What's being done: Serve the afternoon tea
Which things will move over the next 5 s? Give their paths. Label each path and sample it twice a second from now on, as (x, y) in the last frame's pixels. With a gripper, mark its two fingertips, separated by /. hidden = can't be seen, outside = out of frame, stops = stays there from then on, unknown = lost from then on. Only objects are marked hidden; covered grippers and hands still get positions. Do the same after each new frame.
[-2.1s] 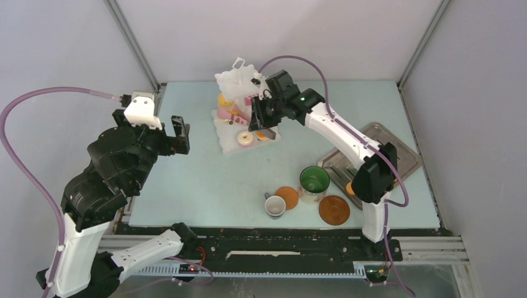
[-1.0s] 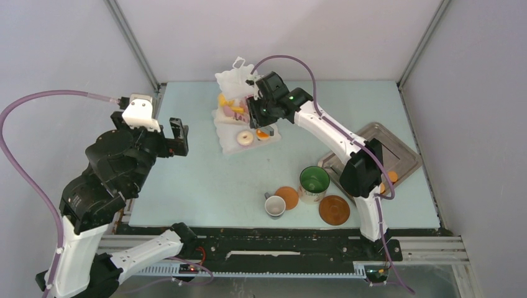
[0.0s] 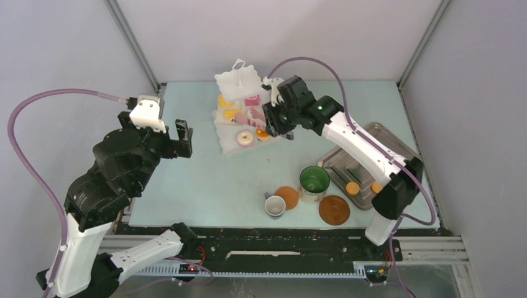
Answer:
pink-tipped serving tongs: (263, 124) (330, 145) (364, 170) (369, 188) (365, 185) (362, 183) (361, 182) (360, 168) (317, 114) (272, 73) (270, 81)
round orange biscuit: (352, 189) (352, 189) (352, 189) (352, 189) (352, 189) (353, 189) (354, 189) (350, 162) (303, 98) (256, 56) (255, 68)
robot's left gripper: (158, 123)/(192, 128) (172, 123)/(204, 129) (177, 121)/(208, 128) (177, 122)/(209, 129) (174, 122)/(205, 129) (172, 123)/(204, 130) (172, 123)/(204, 130) (169, 121)/(201, 128) (156, 115)/(190, 119) (151, 118)/(186, 121) (148, 120)/(184, 123)
robot's right gripper: (267, 132)/(274, 128) (333, 143)/(339, 141) (366, 186)/(371, 189) (360, 189)/(369, 195) (353, 188)/(362, 193) (354, 189)/(362, 192) (356, 189)/(360, 191) (355, 174)/(359, 176) (311, 112)/(315, 114) (272, 75)/(276, 76) (272, 88)/(275, 89)

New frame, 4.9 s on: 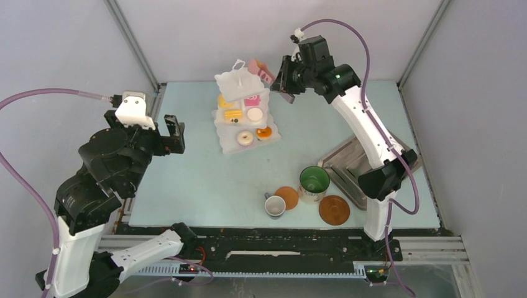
pink-tipped serving tongs: (271, 81) (266, 84) (264, 84) (267, 82) (321, 92) (385, 168) (392, 176) (389, 179) (384, 181) (382, 179) (380, 174)
round orange biscuit: (256, 67) (250, 72) (247, 75) stops
round orange biscuit: hidden hidden hidden hidden (378, 188) (378, 188) (378, 188) (378, 188) (375, 186) (374, 184) (370, 173)
robot's left gripper: (148, 120)/(183, 123) (148, 120)/(183, 123) (149, 120)/(184, 123) (149, 120)/(184, 123) (156, 121)/(190, 125) (167, 122)/(200, 127) (170, 122)/(203, 128) (171, 121)/(203, 127) (172, 121)/(205, 127) (173, 120)/(205, 127) (178, 118)/(210, 124)
robot's right gripper: (272, 88)/(276, 88) (267, 92)/(271, 92) (265, 93)/(272, 93) (269, 89)/(275, 90) (325, 96)/(331, 98) (381, 173)/(387, 178) (384, 180)/(392, 186) (381, 183)/(389, 189) (378, 183)/(386, 189) (378, 183)/(384, 187) (377, 182)/(380, 184)

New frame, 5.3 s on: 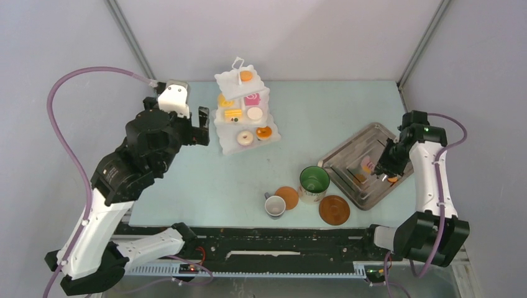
pink-tipped serving tongs: (378, 170) (313, 107) (287, 90) (275, 91) (267, 92) (281, 85) (379, 136) (396, 163) (398, 175) (395, 175) (393, 174)
round orange biscuit: (367, 164) (297, 95) (269, 78) (258, 81) (249, 84) stops
robot's left gripper: (175, 113)/(207, 119) (167, 111)/(201, 115) (156, 116)/(190, 118) (154, 118)/(188, 120) (159, 118)/(193, 120) (161, 116)/(195, 119) (173, 120)/(205, 125) stops
robot's right gripper: (373, 174)/(376, 176) (319, 108)/(322, 109) (275, 98)/(278, 98) (271, 100)/(274, 101) (269, 100)/(276, 101) (277, 90)/(284, 91) (376, 140)/(383, 145) (390, 176)/(397, 183) (390, 177)/(397, 183) stops

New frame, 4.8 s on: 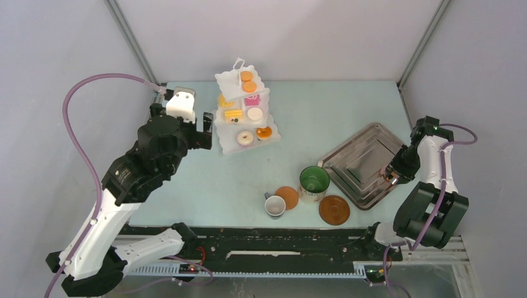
pink-tipped serving tongs: (394, 175) (391, 172) (363, 157) (296, 121) (241, 92) (247, 95) (251, 99) (253, 100) (270, 104) (362, 134) (372, 162)
round orange biscuit: (387, 175) (382, 172) (351, 154) (278, 111) (220, 75) (228, 80) (231, 86) (231, 90) stops
robot's left gripper: (176, 119)/(208, 124) (176, 119)/(208, 124) (168, 114)/(201, 118) (151, 113)/(186, 114) (147, 114)/(183, 114) (142, 117)/(177, 116) (142, 119)/(177, 118) (142, 119)/(177, 119) (146, 118)/(181, 118) (154, 118)/(188, 120) (159, 120)/(193, 122)
robot's right gripper: (387, 179)/(393, 184) (389, 180)/(392, 182) (369, 160)/(372, 162) (284, 115)/(287, 114) (243, 101)/(246, 100) (253, 104)/(256, 103) (254, 108)/(258, 107) (254, 109)/(260, 108) (265, 113)/(271, 111) (359, 144)/(366, 145) (369, 166)/(374, 169)

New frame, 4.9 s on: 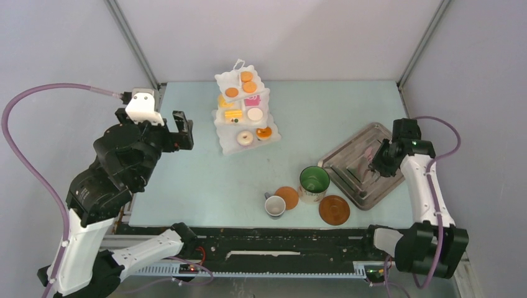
pink-tipped serving tongs: (373, 161) (369, 165) (363, 170) stops
small light-brown coaster: (287, 198) (287, 198) (287, 198) (287, 198) (287, 198) (287, 198) (287, 198) (287, 198) (286, 182) (288, 164) (292, 146)
robot's left gripper: (158, 119)/(192, 120) (168, 121)/(200, 125) (180, 127)/(210, 133) (212, 145)/(238, 152) (217, 161)/(242, 158) (212, 167)/(235, 160) (202, 141)/(230, 137) (202, 128)/(232, 130) (197, 122)/(227, 127) (193, 128)/(223, 133) (193, 129)/(222, 134)
robot's right gripper: (369, 168)/(374, 172) (364, 173)/(369, 176) (353, 182)/(362, 187) (342, 177)/(363, 185) (317, 163)/(329, 160) (290, 188)/(295, 185) (286, 187)/(289, 185) (284, 189)/(285, 188) (283, 174)/(284, 174) (291, 147)/(293, 147) (292, 125)/(296, 125)

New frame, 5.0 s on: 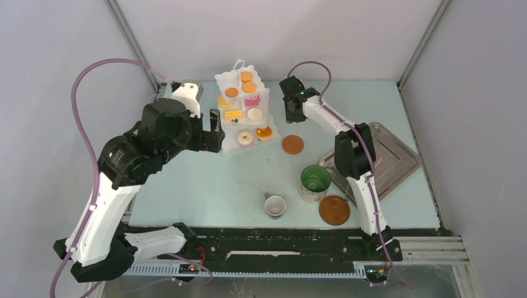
floral mug with green interior: (315, 183) (315, 183) (315, 183) (313, 183) (311, 171) (304, 149) (298, 135) (294, 135) stops
robot's right gripper: (292, 122)/(297, 121) (315, 132)/(337, 132) (324, 179)/(344, 181) (322, 183)/(328, 184) (324, 176)/(325, 176) (316, 136)/(317, 136) (311, 131)/(311, 131) (308, 137)/(309, 137) (307, 137)/(307, 137) (306, 138)/(307, 138) (299, 134)/(311, 135)

